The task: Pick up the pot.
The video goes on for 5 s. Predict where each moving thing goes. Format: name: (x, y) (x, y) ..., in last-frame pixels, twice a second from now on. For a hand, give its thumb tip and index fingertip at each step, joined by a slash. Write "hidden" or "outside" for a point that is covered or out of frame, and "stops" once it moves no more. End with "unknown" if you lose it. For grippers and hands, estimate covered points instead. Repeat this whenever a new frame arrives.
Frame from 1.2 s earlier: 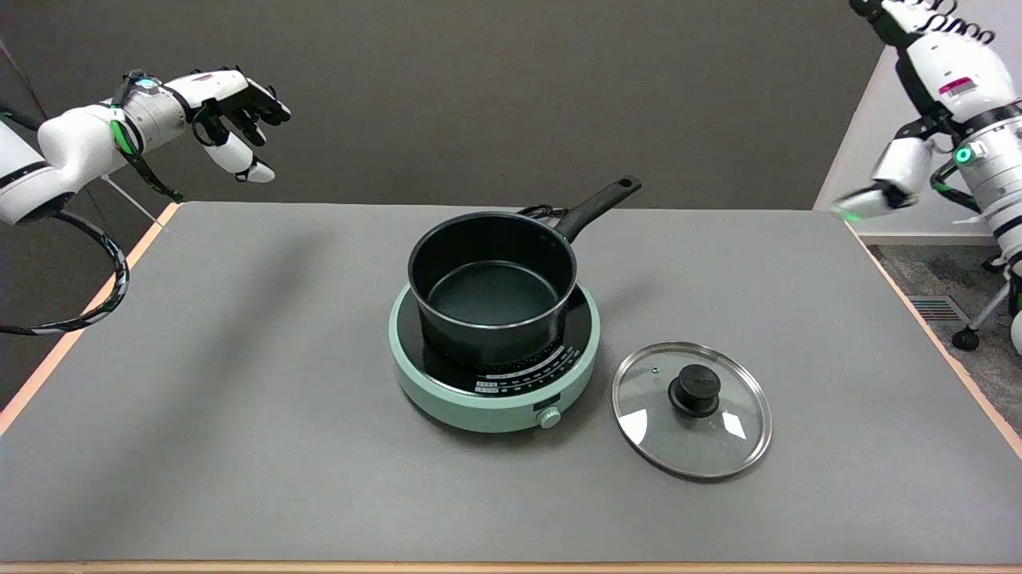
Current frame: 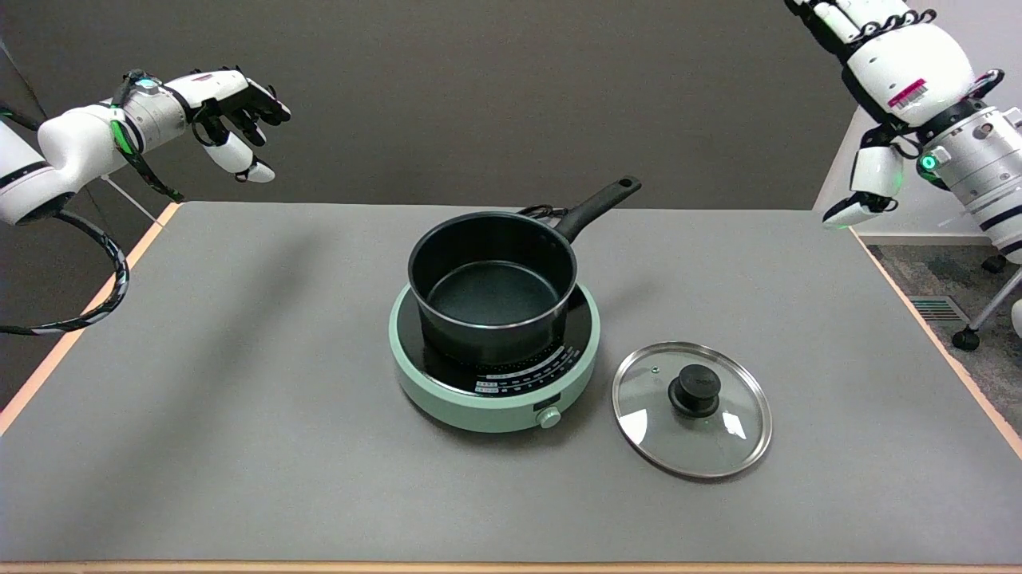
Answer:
right robot hand: (827, 222)/(776, 0) (827, 217)/(769, 0) (842, 179)/(802, 0) (802, 148)/(766, 0) (743, 131)/(698, 0) (685, 129)/(629, 0) (648, 175)/(565, 0) (637, 206)/(539, 34) (629, 232)/(526, 74) (624, 251)/(526, 119) (614, 265)/(522, 150)

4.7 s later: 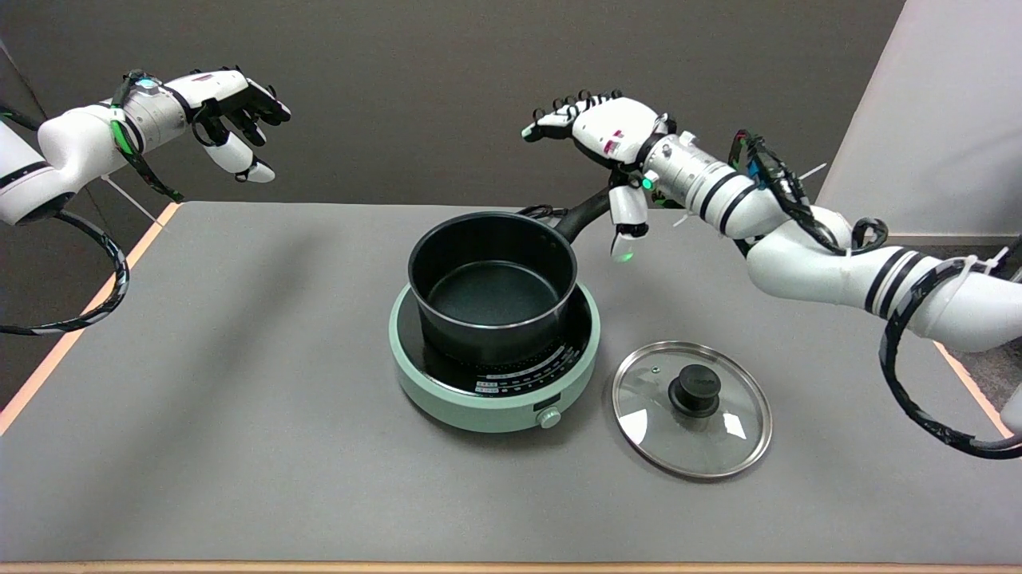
black saucepan: (498, 282) (498, 282) (498, 282) (498, 282) (498, 282) (499, 281) (500, 281) (502, 277) (505, 273) (510, 263) (519, 246)
right robot hand: (621, 258)/(524, 136) (610, 269)/(521, 159) (605, 268)/(530, 178) (601, 269)/(540, 199) (598, 271)/(551, 215) (592, 269)/(559, 218) (586, 268)/(567, 221) (586, 262)/(572, 222) (588, 255)/(577, 223) (596, 240)/(586, 213) (610, 220)/(599, 191)

